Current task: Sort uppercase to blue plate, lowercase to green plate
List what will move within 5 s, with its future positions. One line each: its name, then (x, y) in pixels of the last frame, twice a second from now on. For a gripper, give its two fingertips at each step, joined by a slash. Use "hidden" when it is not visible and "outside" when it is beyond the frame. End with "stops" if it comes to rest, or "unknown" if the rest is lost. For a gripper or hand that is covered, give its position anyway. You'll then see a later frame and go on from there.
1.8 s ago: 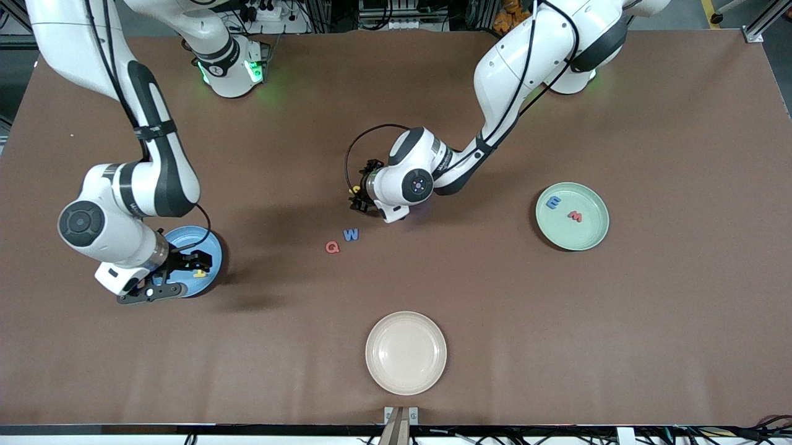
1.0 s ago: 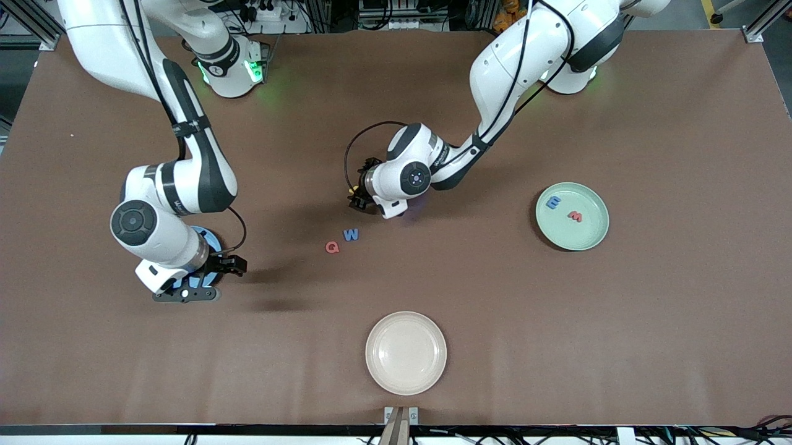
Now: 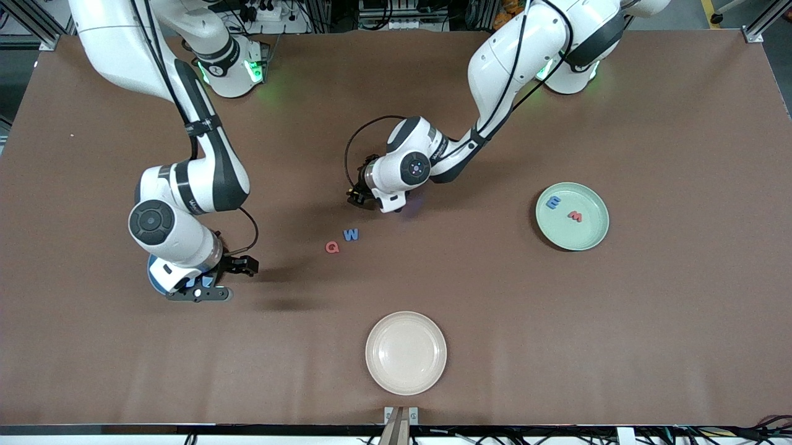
yellow lowercase letter h: (355, 190) (355, 190) (355, 190) (355, 190) (356, 191) (365, 194) (380, 200) (406, 201) (448, 196) (502, 188) (555, 179)
robot's left gripper: (349, 195)/(358, 172) (349, 198)/(358, 178) (350, 197)/(356, 183) (351, 194)/(354, 186) (351, 194)/(354, 187) (362, 195)/(365, 188) (378, 202)/(382, 194) (400, 205)/(405, 197) (452, 201)/(460, 194) (521, 194)/(529, 189) (561, 178)/(570, 174)
robot's right gripper: (215, 273)/(251, 272) (215, 273)/(251, 272) (220, 273)/(255, 272) (220, 274)/(256, 273) (220, 276)/(256, 274) (223, 275)/(259, 274) (232, 277)/(268, 276) (248, 276)/(284, 276) (264, 276)/(299, 279) (278, 271)/(311, 277) (300, 260)/(333, 266)

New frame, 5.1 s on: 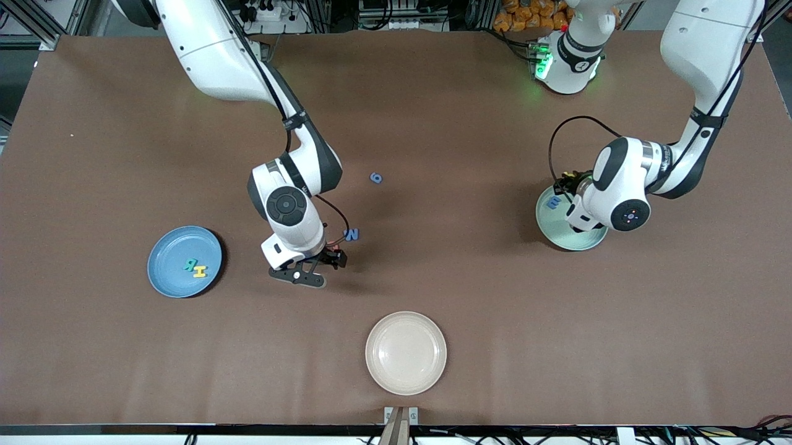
yellow lowercase letter h: (570, 177) (573, 181) (576, 185) (577, 194) (574, 208) (570, 224) hidden hidden hidden hidden hidden
robot's left gripper: (565, 177)/(574, 175) (570, 185)/(578, 183) (570, 187)/(579, 185) (570, 193)/(579, 191) (571, 217)/(580, 215) (563, 227)/(581, 223) (551, 231)/(583, 219) (538, 226)/(570, 214) (530, 231)/(561, 220) (537, 230)/(570, 223) (549, 223)/(584, 218)
robot's right gripper: (303, 258)/(335, 265) (303, 253)/(335, 255) (303, 250)/(334, 244) (301, 247)/(331, 237) (303, 254)/(331, 237) (311, 253)/(336, 233) (316, 252)/(340, 232) (312, 256)/(336, 235) (302, 260)/(325, 238) (312, 257)/(334, 235) (317, 256)/(338, 233)

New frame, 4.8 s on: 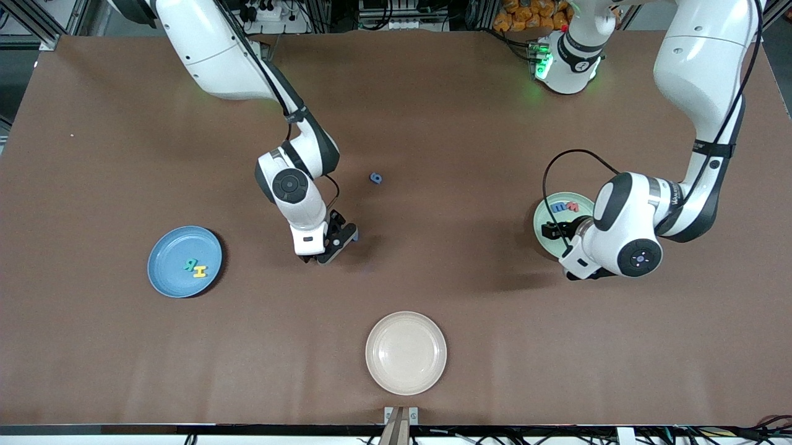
red uppercase letter Q: hidden hidden hidden hidden hidden hidden (172, 252) (169, 263) (167, 269) (167, 269) hidden
robot's left gripper: (549, 226)/(583, 221) (549, 222)/(583, 217) (548, 220)/(582, 215) (543, 218)/(578, 214) (520, 214)/(553, 207) (471, 201)/(501, 185) (415, 196)/(441, 175) (374, 186)/(397, 165) (351, 172)/(374, 152) (358, 178)/(382, 161) (363, 178)/(384, 165)
robot's right gripper: (316, 256)/(337, 234) (318, 256)/(339, 234) (321, 256)/(339, 237) (326, 254)/(335, 245) (303, 262)/(313, 253) (229, 258)/(242, 252) (173, 250)/(187, 245) (146, 249)/(173, 241) (141, 253)/(176, 242) (147, 257)/(181, 246) (148, 258)/(183, 246)

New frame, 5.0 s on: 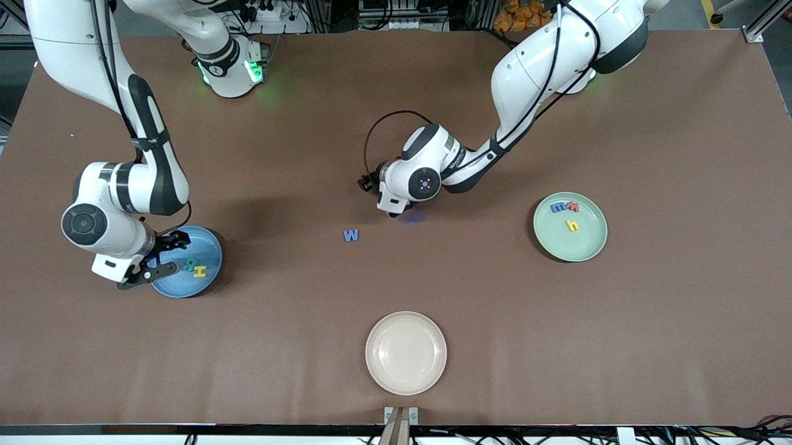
blue lowercase letter g: hidden hidden hidden hidden hidden hidden hidden hidden (497, 210) (558, 202) (574, 210)
robot's left gripper: (364, 178)/(384, 165) (367, 179)/(384, 168) (369, 178)/(380, 171) (371, 180)/(378, 175) (371, 181)/(378, 176) (379, 187)/(386, 182) (396, 207)/(403, 201) (432, 218)/(440, 212) (490, 213)/(499, 208) (561, 202)/(570, 198) (582, 203)/(592, 200)
robot's right gripper: (148, 258)/(183, 246) (151, 258)/(185, 246) (151, 262)/(186, 249) (159, 268)/(193, 254) (175, 268)/(209, 255) (190, 267)/(224, 255) (239, 258)/(272, 250) (303, 249)/(336, 245) (334, 237)/(365, 235) (337, 235)/(368, 233) (345, 237)/(364, 236)

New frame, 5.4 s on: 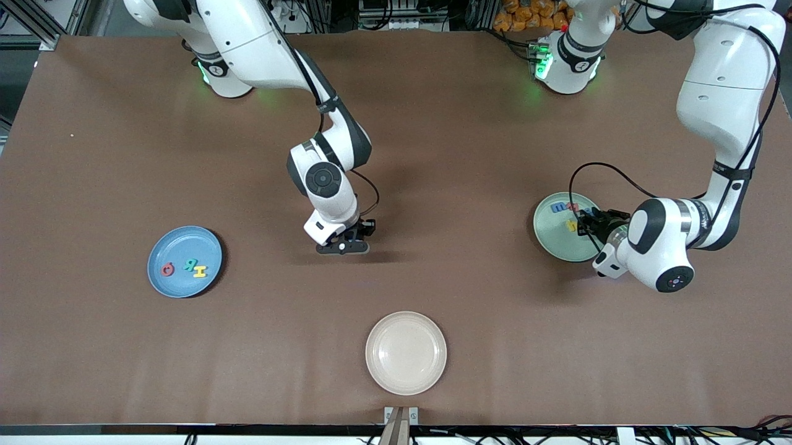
robot's left gripper: (582, 213)/(592, 210) (574, 223)/(603, 215) (580, 234)/(613, 225) (627, 228)/(666, 222) (666, 202)/(714, 200) (677, 178)/(728, 177) (680, 175)/(731, 173) (685, 174)/(738, 173) (688, 167)/(741, 166) (674, 160)/(727, 161) (674, 160)/(727, 161)
robot's right gripper: (348, 237)/(362, 236) (312, 254)/(326, 254) (226, 266)/(240, 264) (173, 260)/(187, 256) (155, 260)/(186, 252) (124, 253)/(160, 245) (94, 224)/(136, 217) (62, 203)/(110, 195) (29, 176)/(84, 170) (49, 168)/(101, 166) (45, 168)/(99, 167)

